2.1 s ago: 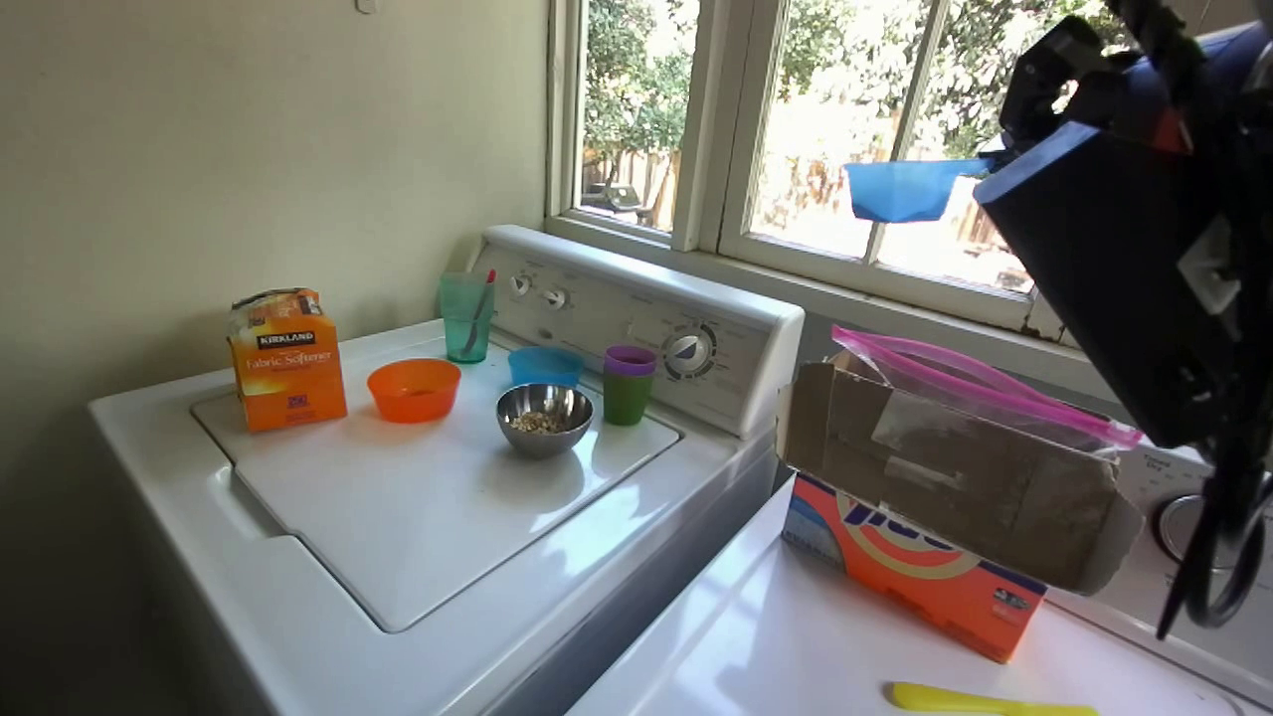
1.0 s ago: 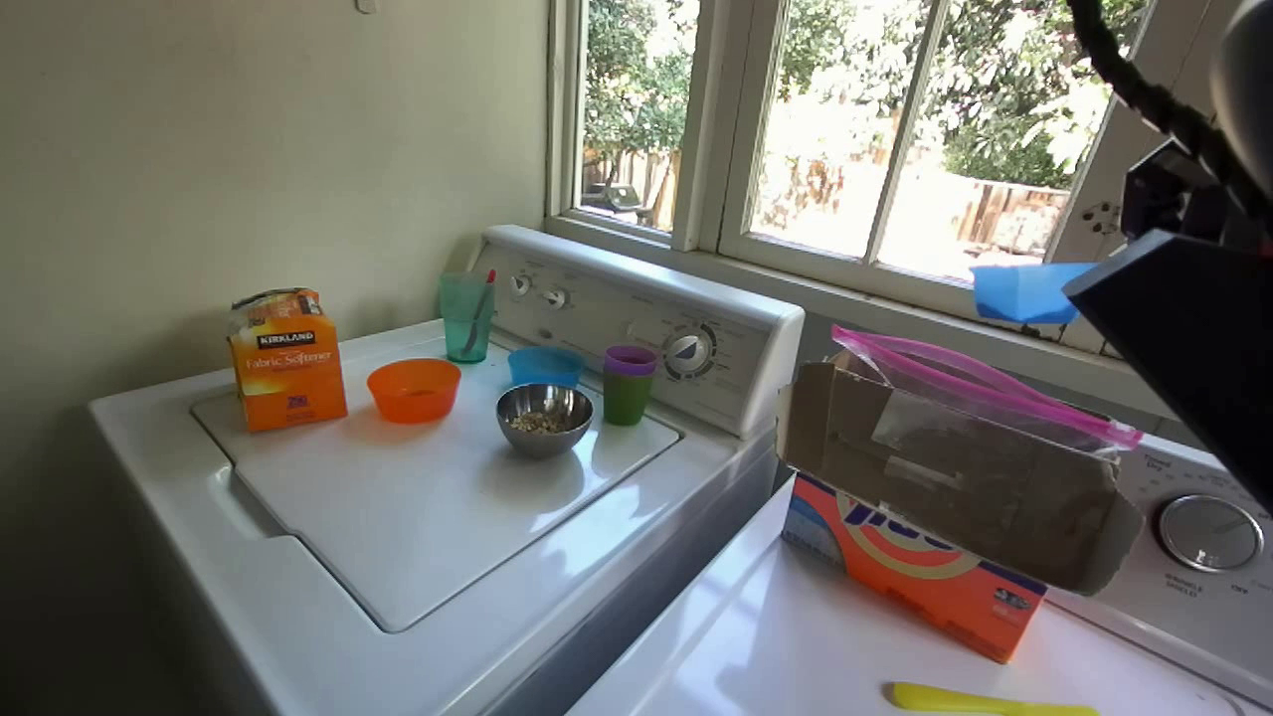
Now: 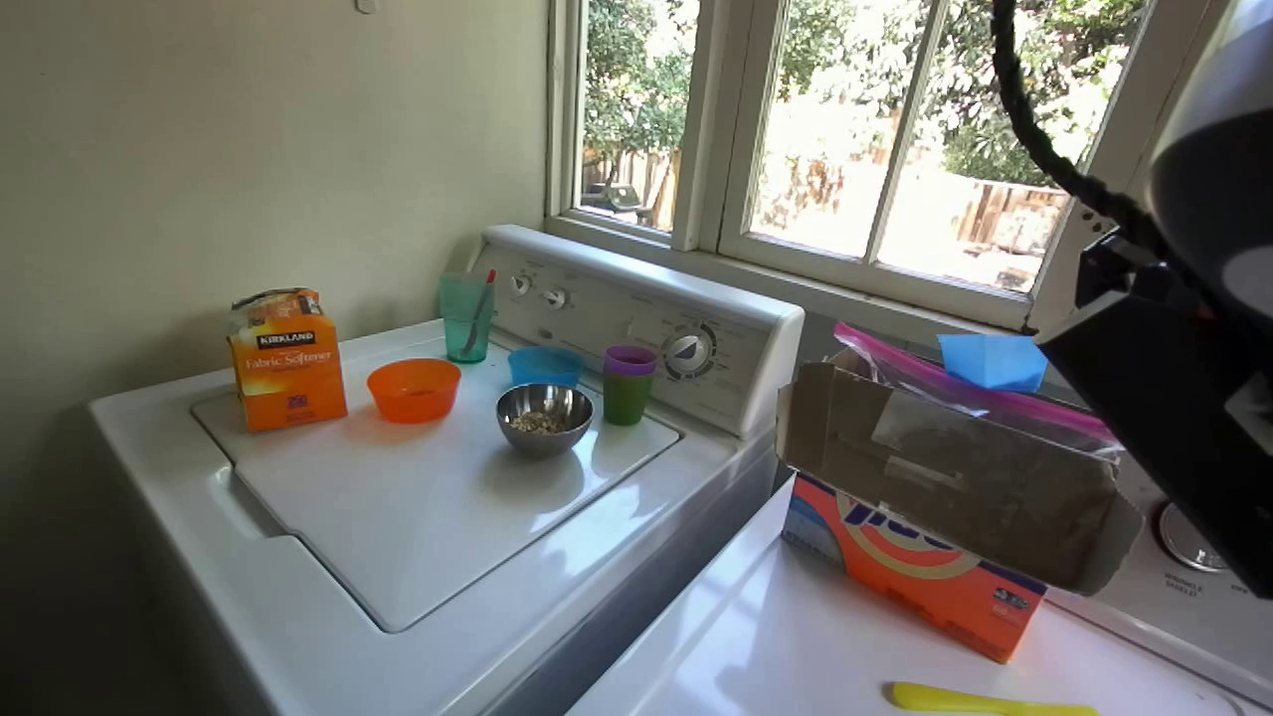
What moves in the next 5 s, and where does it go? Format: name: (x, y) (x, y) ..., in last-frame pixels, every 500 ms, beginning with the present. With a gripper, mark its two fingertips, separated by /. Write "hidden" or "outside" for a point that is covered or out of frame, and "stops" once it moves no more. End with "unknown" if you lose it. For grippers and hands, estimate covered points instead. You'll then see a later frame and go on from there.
blue plastic scoop: (997, 360) (1037, 331) (1011, 349) (992, 361) (984, 370) (965, 370) (972, 375) (979, 379) (983, 374) (970, 375) (963, 388)
gripper: (1075, 343)/(1071, 339) (1123, 308)/(1119, 303) (1100, 322)/(1097, 318) (1069, 344)/(1066, 340) (1060, 354)/(1056, 350) (1037, 350)/(1034, 346) (1047, 351)/(1043, 347) (1048, 351)/(1043, 349) (1053, 343)/(1049, 340) (1028, 341)/(1024, 339) (1017, 346)/(1013, 344)

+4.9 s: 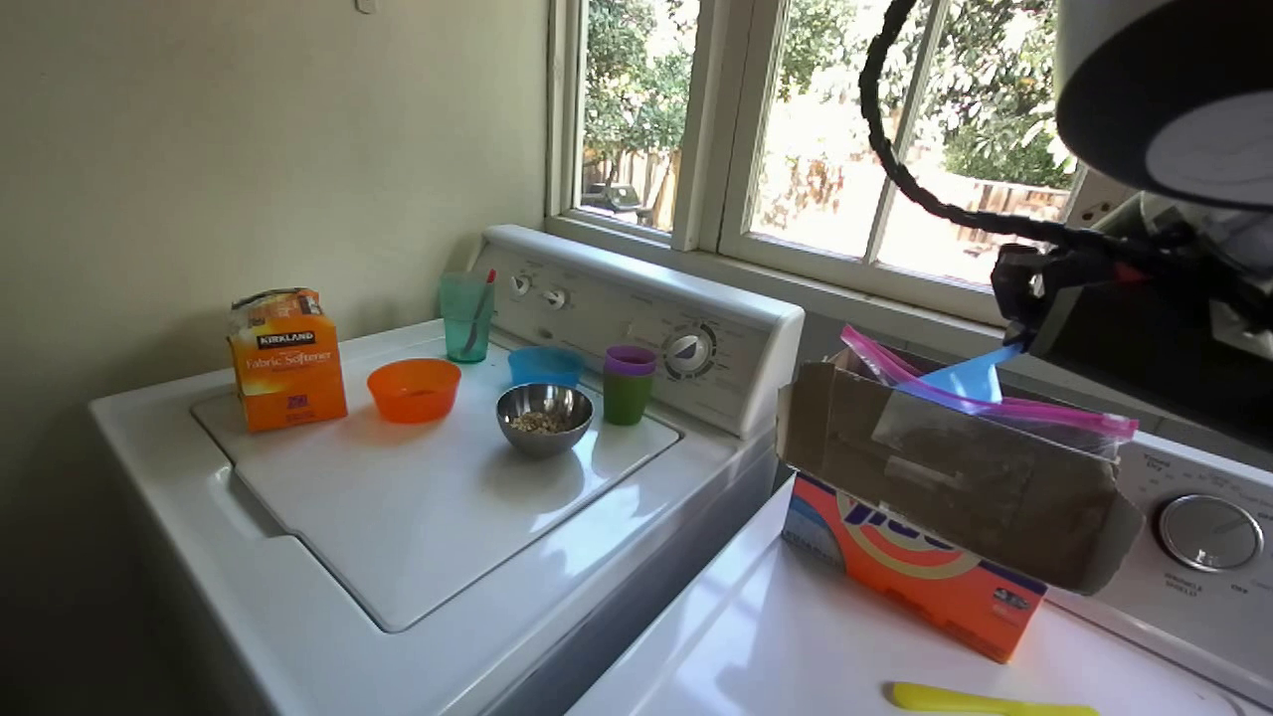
blue plastic scoop: (959, 388) (988, 386) (1012, 384) (1017, 387) (1016, 387) (1027, 381) (1019, 384) (1013, 386) stops
gripper: (1012, 347)/(1007, 345) (1051, 332)/(1046, 330) (1069, 335)/(1064, 334) (1059, 330)/(1054, 329) (1032, 329)/(1027, 329) (1055, 316)/(1050, 317) (1027, 325)/(1022, 325) (1031, 324)/(1026, 324) (1017, 324)/(1013, 325) (1002, 326)/(998, 327) (1001, 330)/(997, 331)

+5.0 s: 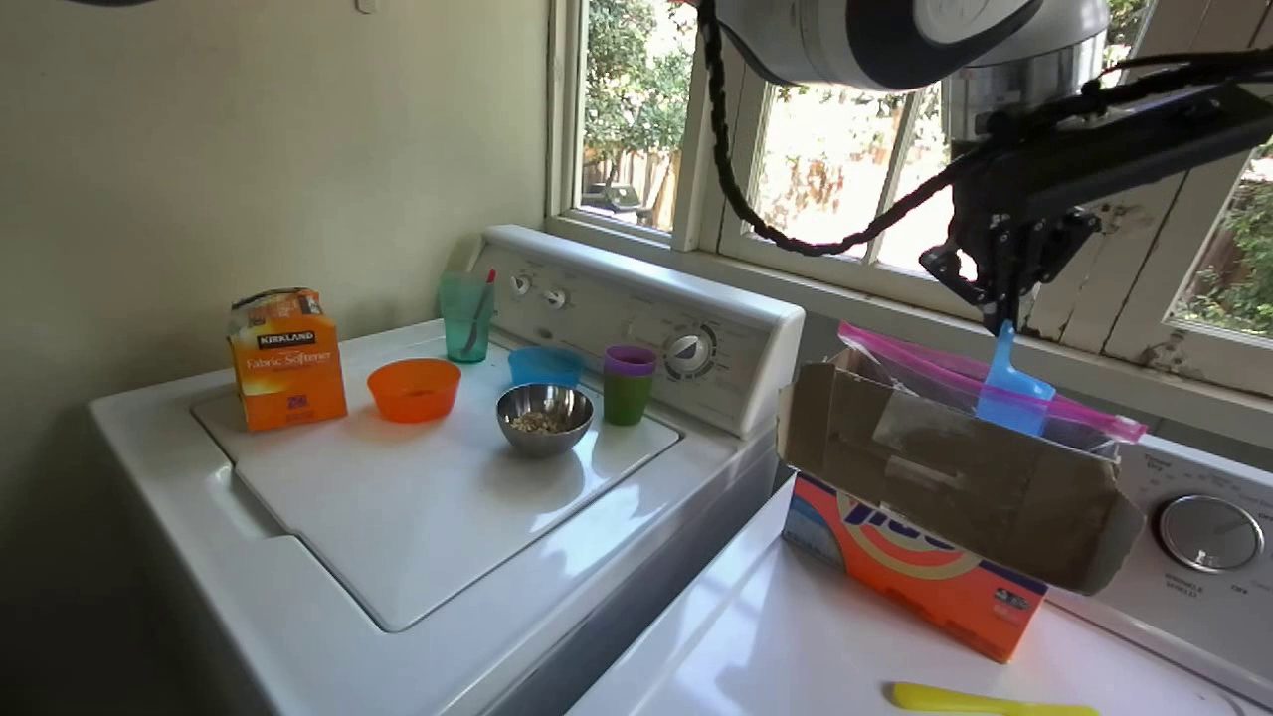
blue plastic scoop: (1012, 392) (1003, 386) (1000, 376) (997, 365) (995, 355) (991, 355) (969, 379) (970, 380) (978, 370) (982, 370) (977, 384)
gripper: (1001, 330)/(997, 331) (977, 325)/(974, 327) (967, 318)/(964, 321) (957, 304)/(954, 306) (942, 288)/(939, 290) (940, 289)/(937, 291) (927, 306)/(924, 309) (923, 312)/(920, 314) (940, 307)/(936, 309) (940, 304)/(937, 307) (936, 315)/(932, 317)

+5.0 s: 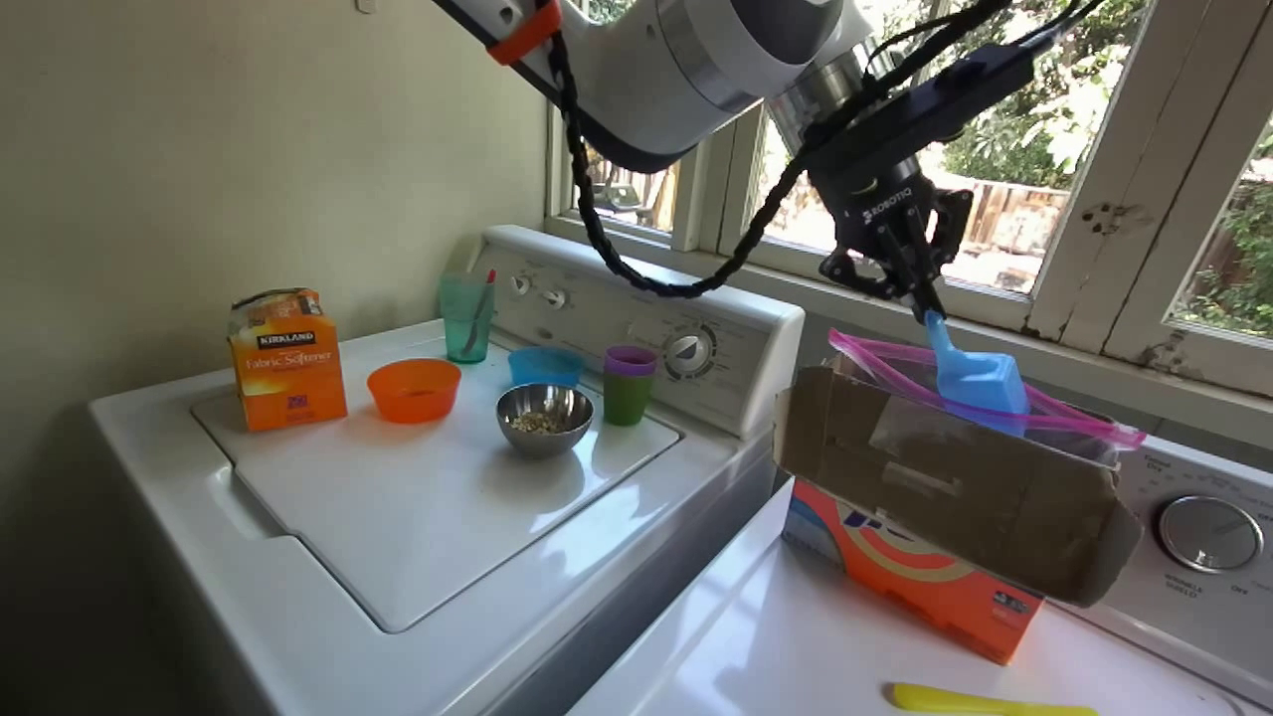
blue plastic scoop: (977, 384) (962, 360) (973, 331) (990, 302) (987, 241) (977, 317) (903, 305) (827, 290) (791, 316) (772, 330) hidden
gripper: (936, 315)/(932, 317) (927, 296)/(924, 298) (920, 287)/(916, 289) (974, 227)/(969, 229) (989, 175)/(984, 176) (1007, 267)/(1002, 267) (960, 323)/(955, 323) (884, 260)/(880, 261) (846, 267)/(843, 267) (847, 349)/(844, 348) (835, 423)/(832, 421)

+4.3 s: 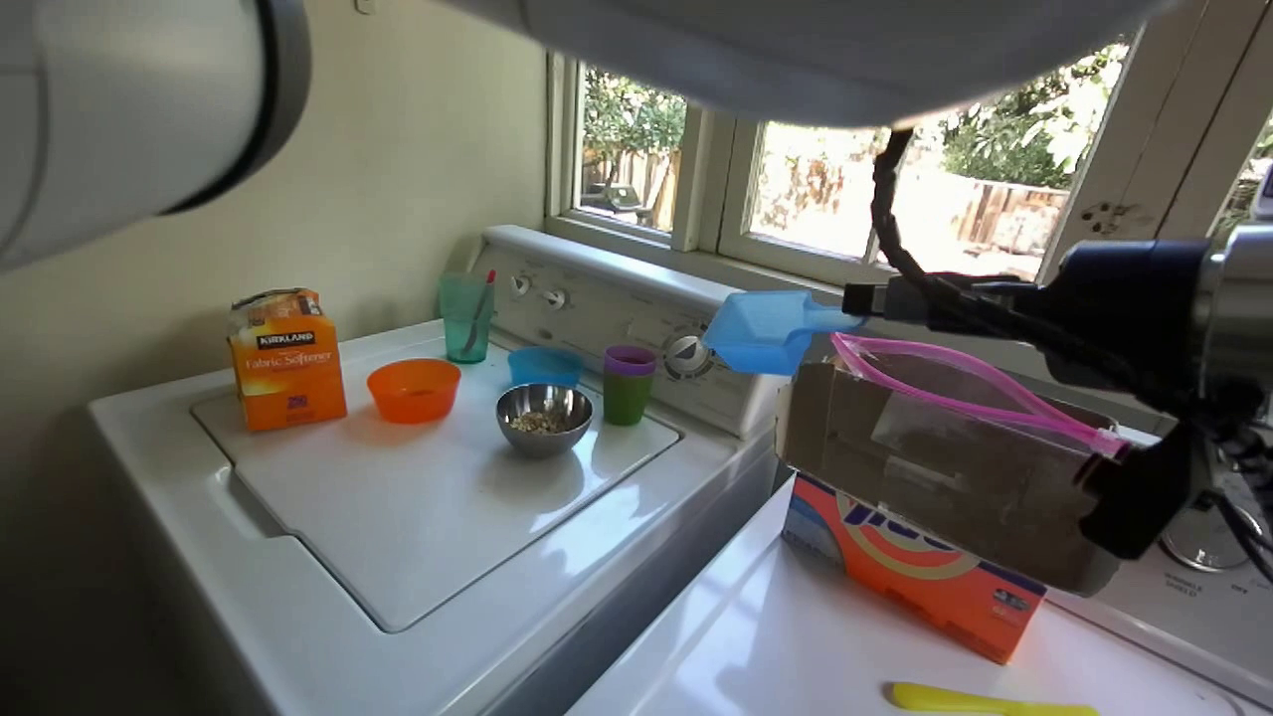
blue plastic scoop: (772, 330) hidden hidden hidden hidden hidden hidden hidden hidden (776, 622) (776, 622)
gripper: (846, 309)/(843, 308) (844, 394)/(841, 392) (824, 455)/(821, 453) (812, 509)/(810, 506) (820, 547)/(818, 545) (836, 578)/(834, 575) (827, 583)/(825, 582) (846, 609)/(825, 596) (916, 632)/(854, 595) (1022, 620)/(930, 551) (1116, 554)/(995, 474)

